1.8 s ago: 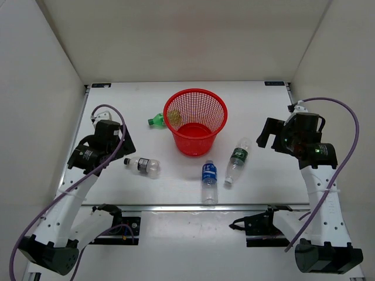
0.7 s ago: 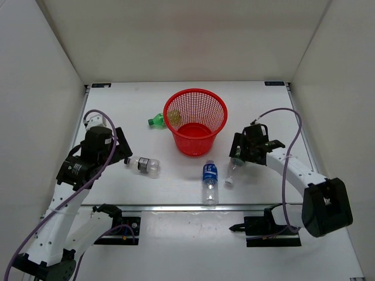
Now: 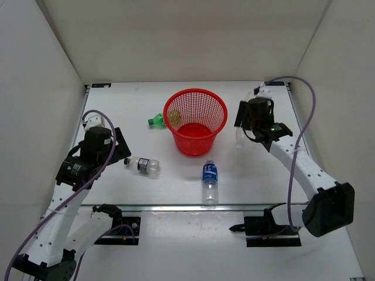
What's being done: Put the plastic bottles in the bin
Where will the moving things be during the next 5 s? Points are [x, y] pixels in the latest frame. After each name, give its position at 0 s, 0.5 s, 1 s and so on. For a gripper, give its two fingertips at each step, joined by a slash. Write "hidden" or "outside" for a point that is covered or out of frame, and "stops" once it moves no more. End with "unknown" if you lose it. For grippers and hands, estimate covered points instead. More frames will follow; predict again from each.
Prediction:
clear bottle with green label: [243, 122] [205, 124] [198, 123] [205, 122] [201, 118] [200, 118] [200, 118] [202, 119] [200, 127] [196, 131] [195, 131]
clear bottle with black label: [143, 165] [143, 165] [143, 165] [144, 168] [145, 173] [144, 141] [166, 121] [193, 122] [190, 131] stops
clear bottle with blue label: [210, 183] [210, 183] [210, 183] [210, 183] [210, 183] [210, 183] [210, 183] [210, 183] [210, 183] [213, 182] [240, 149]
robot's left gripper: [105, 155]/[126, 147] [115, 171]/[134, 161] [121, 172]/[136, 158] [126, 170]/[141, 157] [132, 174]/[147, 162] [134, 156]/[145, 148] [155, 83]/[169, 76] [176, 94]/[197, 91] [108, 126]/[128, 116] [94, 155]/[115, 144] [95, 154]/[115, 143]
robot's right gripper: [239, 119]/[253, 121] [196, 95]/[211, 90] [187, 94]/[210, 84] [287, 114]/[318, 123] [273, 108]/[302, 111] [259, 119]/[283, 120] [254, 125]/[277, 127] [230, 146]/[251, 144] [213, 164]/[233, 159] [203, 182]/[223, 176] [226, 165]/[238, 164]

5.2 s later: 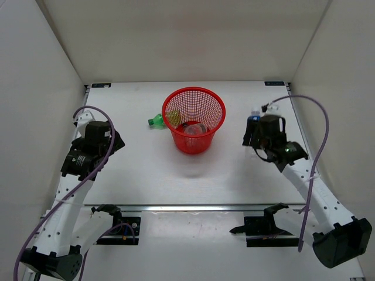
clear bottle with green label: [195, 131] [195, 131] [187, 130] stops
clear bottle with blue label: [253, 133] [205, 92] [194, 111] stops
green plastic bottle: [165, 119] [165, 119] [165, 119] [165, 119] [165, 119] [166, 119] [167, 118] [164, 119] [143, 81] [186, 79] [205, 122]
robot's left gripper: [97, 151]/[117, 140] [99, 149]/[119, 138] [105, 140]/[125, 131] [128, 116]/[147, 117] [144, 116]/[156, 122] [147, 110]/[156, 120] [151, 122]/[159, 131] [154, 125]/[159, 130] [132, 92]/[140, 95] [170, 94]/[178, 99] [179, 108]/[195, 115]
robot's right gripper: [245, 137]/[258, 139] [194, 91]/[210, 86] [224, 94]/[248, 90] [264, 124]/[287, 129] [262, 121]/[281, 128] [257, 121]/[274, 129] [259, 119]/[276, 127] [260, 120]/[276, 129] [259, 122]/[275, 129] [256, 123]/[273, 128] [256, 126]/[275, 132]

